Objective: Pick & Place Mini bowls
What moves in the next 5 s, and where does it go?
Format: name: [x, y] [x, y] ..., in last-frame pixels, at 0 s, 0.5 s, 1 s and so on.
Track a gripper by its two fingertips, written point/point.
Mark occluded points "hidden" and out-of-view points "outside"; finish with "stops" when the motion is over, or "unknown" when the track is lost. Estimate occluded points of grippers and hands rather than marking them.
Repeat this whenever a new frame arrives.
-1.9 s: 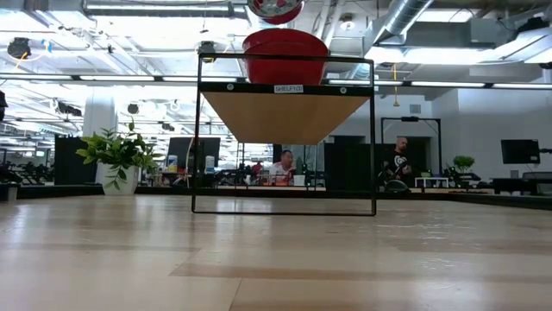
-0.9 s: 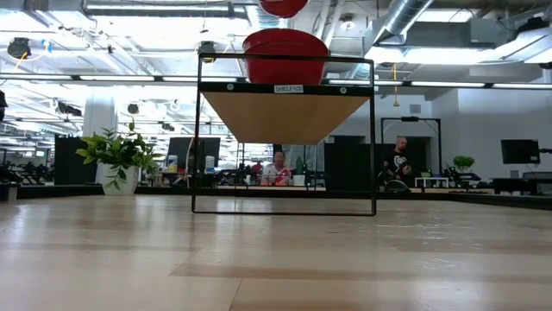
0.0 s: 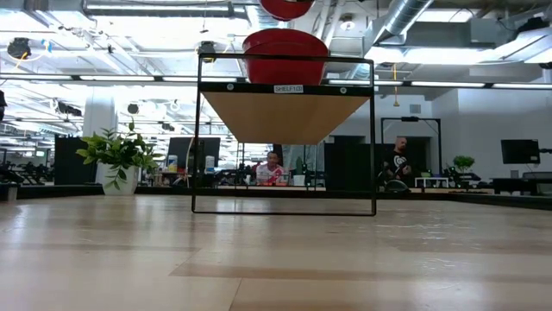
red mini bowl: [287, 1] [290, 3] [293, 5] [291, 9] [283, 16] [279, 23] [280, 40] [282, 46] [283, 47] [282, 46] [282, 51]
robot's left gripper: outside outside outside [203, 25]/[207, 20] [190, 33]/[194, 28] [188, 31]/[192, 26] stops
robot's right gripper: outside [298, 12]/[299, 12] [304, 26]/[304, 27] [298, 44]/[299, 45] [292, 57]/[292, 57] [290, 57]/[292, 59] [289, 55]/[293, 60] [291, 55]/[296, 61] [294, 51]/[298, 57] [292, 47]/[297, 55] [289, 45]/[297, 58]

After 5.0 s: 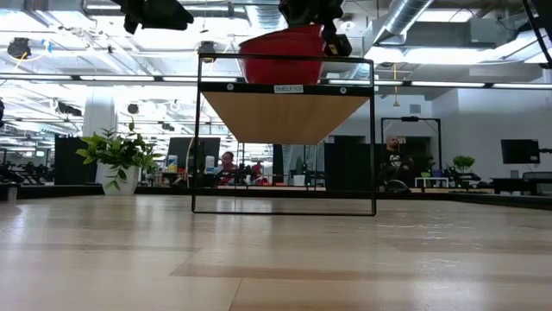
robot's right gripper: [289, 45]/[297, 58] [295, 47]/[303, 60] [296, 44]/[304, 57] [302, 43]/[310, 56] [299, 12]/[303, 25] [307, 42]/[309, 53] [293, 20]/[295, 33] outside/[262, 10] outside/[254, 8] [250, 5]/[251, 21] [248, 5]/[249, 20]

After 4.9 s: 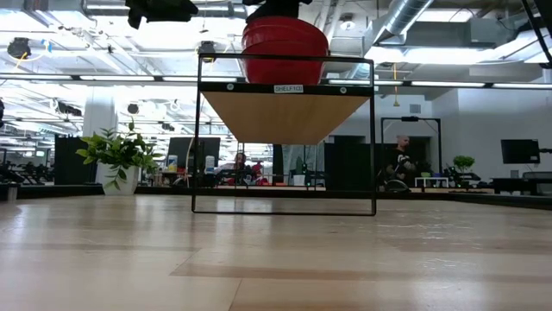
robot's left gripper: [193, 19]/[197, 12] [193, 18]/[197, 12] [193, 18]/[197, 12] [193, 18]/[197, 12] [194, 17]/[198, 11] [194, 15]/[198, 9] [195, 13]/[199, 6] [195, 12]/[199, 5] [195, 11]/[199, 4] [195, 10]/[199, 4] outside
robot's right gripper: [248, 3]/[249, 19] [246, 20]/[247, 35] [263, 6]/[264, 20] [302, 3]/[301, 15] [318, 23]/[318, 33] [309, 12]/[309, 22] outside/[259, 9] [242, 7]/[242, 19] [245, 16]/[246, 28] [247, 17]/[248, 29] outside/[329, 1]

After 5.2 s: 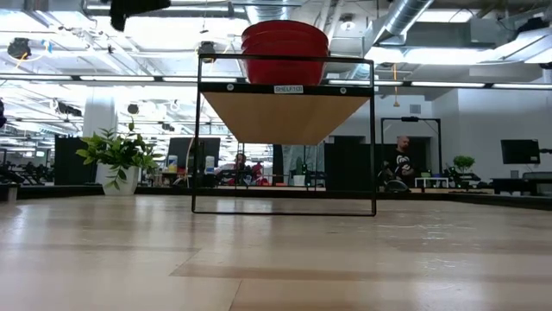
robot's left gripper: [174, 1]/outside [161, 43]/[162, 32] [158, 89]/[160, 78] [147, 40]/[141, 28] [141, 68]/[134, 56] [142, 75]/[134, 65] stops
robot's right gripper: outside [399, 7]/[397, 19] [410, 74]/[410, 86] [431, 18]/[424, 31] [448, 40]/[440, 53] [448, 49]/[439, 60] [448, 60]/[439, 69] stops

